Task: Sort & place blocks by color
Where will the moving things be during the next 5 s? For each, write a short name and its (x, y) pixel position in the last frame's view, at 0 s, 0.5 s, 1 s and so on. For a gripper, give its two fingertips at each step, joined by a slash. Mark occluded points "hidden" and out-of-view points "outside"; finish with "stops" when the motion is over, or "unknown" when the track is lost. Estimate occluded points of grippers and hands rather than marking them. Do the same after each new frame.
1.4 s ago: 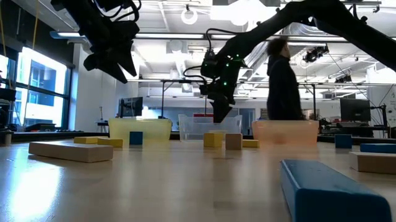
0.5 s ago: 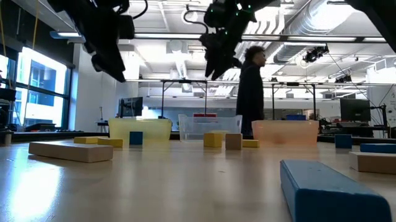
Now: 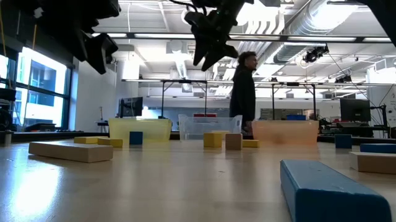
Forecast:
long wooden block: (71, 152) (71, 152) (71, 152) (73, 151) (85, 140) (111, 108) (136, 83) (150, 76) (165, 69) (172, 63) (173, 62)
robot's left gripper: (102, 73)/(84, 62) (85, 102)/(56, 96) (72, 136)/(36, 136) (68, 155)/(33, 161) (59, 153)/(43, 156) (92, 113)/(83, 114) (123, 90)/(118, 92) (144, 82)/(143, 84) (152, 79)/(152, 81) (161, 71)/(162, 73) (160, 72)/(161, 74)
robot's right gripper: (195, 65)/(202, 70) (191, 60)/(198, 65) (191, 60)/(198, 65) (191, 60)/(198, 65) (191, 60)/(199, 65) (190, 59)/(198, 65) (174, 44)/(182, 54) (175, 49)/(182, 57) (176, 49)/(185, 60) (179, 51)/(187, 62) (179, 53)/(181, 55)

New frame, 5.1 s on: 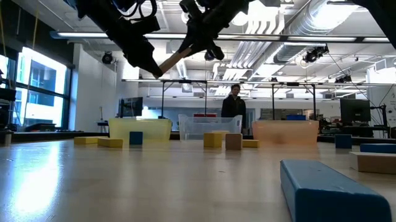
long wooden block: (173, 62) (200, 69) (228, 76) (255, 83) (274, 96) (277, 110) (281, 118) (281, 130) (281, 139) stops
robot's left gripper: (160, 71)/(161, 73) (161, 65)/(168, 68) (154, 68)/(163, 71) (150, 70)/(159, 73) (149, 71)/(158, 74) (149, 71)/(158, 74) (149, 71)/(158, 74) (149, 71)/(158, 74) (149, 71)/(157, 74) (155, 73)/(163, 75) (158, 78)/(162, 78)
robot's right gripper: (180, 53)/(181, 55) (198, 70)/(200, 71) (233, 85)/(234, 86) (257, 75)/(258, 75) (275, 86)/(277, 86) (282, 105)/(284, 106) (284, 109)/(288, 111) (283, 104)/(289, 107) (287, 92)/(294, 96) (303, 87)/(309, 92) (330, 86)/(331, 91)

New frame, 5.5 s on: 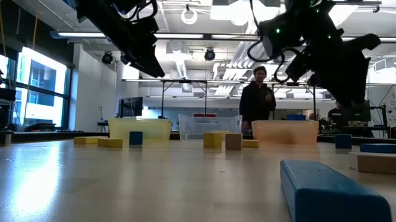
long blue block: (380, 149) (380, 149) (380, 149) (379, 149) (380, 149) (378, 149) (342, 125) (284, 84) (226, 44) hidden hidden
robot's left gripper: (158, 76)/(163, 76) (157, 76)/(163, 77) (157, 76)/(163, 76) (156, 76)/(163, 76) (156, 76)/(163, 76) (156, 76)/(162, 76) (156, 76)/(163, 76) (163, 77)/(167, 71) (175, 59)/(176, 41) (185, 30)/(183, 7) outside
robot's right gripper: (363, 105)/(352, 109) (378, 123)/(363, 125) (389, 133)/(372, 134) (382, 150)/(365, 148) (388, 156)/(374, 153) (384, 155)/(378, 154) (341, 137)/(339, 136) (264, 83)/(266, 85) (217, 34)/(219, 38) outside outside

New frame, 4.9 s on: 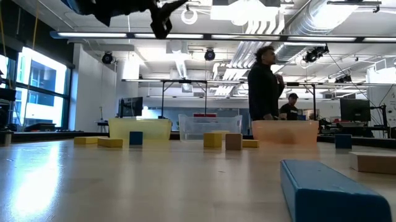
long blue block: hidden hidden hidden hidden hidden hidden hidden hidden (161, 72) (152, 91) (146, 110)
robot's left gripper: outside outside outside outside outside outside outside outside (167, 68)/(168, 67) (150, 101)/(152, 100) (142, 109)/(146, 108)
robot's right gripper: outside outside outside outside outside outside outside outside outside/(204, 2) (207, 8)/(208, 14) (211, 19)/(215, 24)

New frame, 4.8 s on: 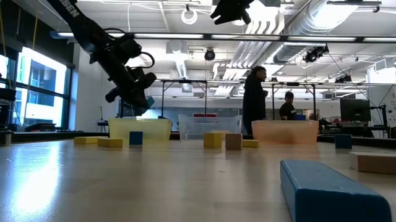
long blue block: (146, 105) (146, 118) (146, 131) (146, 136) stops
flat yellow block: (249, 144) (249, 144) (249, 144) (249, 144) (249, 144) (249, 144) (249, 144) (248, 144) (247, 144) (246, 144) (228, 112)
robot's left gripper: (144, 108)/(146, 108) (142, 109)/(147, 108) (151, 88)/(155, 85) (156, 65)/(159, 60) (159, 64)/(161, 59) (159, 64)/(161, 59) (158, 66)/(161, 61) stops
robot's right gripper: (211, 19)/(214, 23) (216, 24)/(221, 30) (225, 29)/(233, 37) (238, 81)/(247, 85) (237, 110)/(242, 112) (247, 132)/(251, 132) (247, 132)/(250, 132) (247, 143)/(250, 144) (246, 147)/(248, 146) (246, 146)/(248, 146) (227, 114)/(230, 115)

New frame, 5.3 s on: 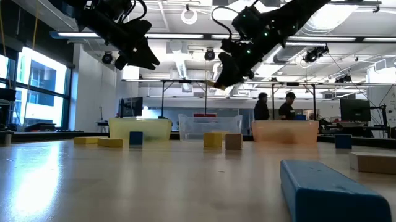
flat yellow block: (216, 85) (211, 101) (205, 121) (205, 138) stops
robot's left gripper: (155, 68)/(159, 65) (151, 74)/(154, 70) (149, 76)/(153, 72) (149, 76)/(153, 72) (142, 81)/(147, 78) (122, 95)/(130, 88) (95, 92)/(104, 83) (38, 81)/(53, 67) outside outside outside
robot's right gripper: (215, 88)/(218, 88) (207, 103)/(210, 104) (206, 116)/(209, 116) (204, 108)/(210, 109) (194, 82)/(200, 84) (195, 71)/(202, 72) (202, 74)/(207, 75) stops

